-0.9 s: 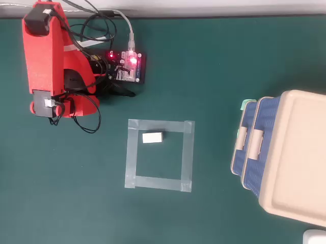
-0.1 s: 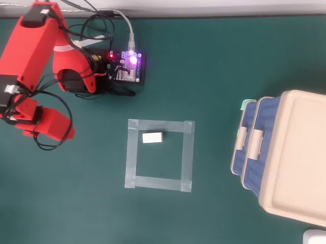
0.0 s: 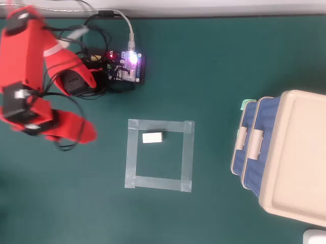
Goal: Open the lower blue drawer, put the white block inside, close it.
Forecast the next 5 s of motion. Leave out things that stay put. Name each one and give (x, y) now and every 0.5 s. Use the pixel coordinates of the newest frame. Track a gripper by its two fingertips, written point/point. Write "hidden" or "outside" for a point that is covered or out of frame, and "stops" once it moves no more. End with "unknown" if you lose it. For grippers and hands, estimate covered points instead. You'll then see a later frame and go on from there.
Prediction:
white block: (152, 138) (152, 138) (152, 138) (152, 138) (152, 138) (152, 138) (152, 138) (152, 138) (152, 138) (152, 137) (194, 134)
blue drawer with beige handle: (271, 146) (271, 146) (271, 146) (271, 146) (271, 146) (236, 139) stops
gripper: (83, 136)/(98, 137) (199, 131)/(207, 130) (222, 127)/(227, 124) (242, 135)/(246, 134) (243, 137)/(245, 137) (197, 140)/(198, 140) (133, 132)/(141, 143) (151, 131)/(152, 146) (150, 124)/(153, 138) (151, 130)/(152, 137) (155, 142)/(156, 147)

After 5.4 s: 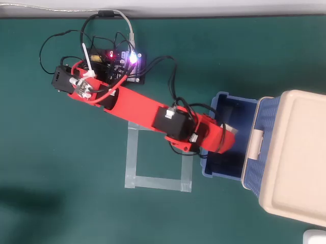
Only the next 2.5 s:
white block: (228, 131) (233, 133) (238, 135) hidden hidden hidden
blue drawer with beige handle: (236, 139) (243, 141) (250, 142) (271, 146) stops
gripper: (220, 135)/(224, 137) (217, 133)/(231, 139) (167, 141)/(183, 137) (225, 145)/(241, 143) (95, 178)/(108, 190) (79, 118)/(94, 118)

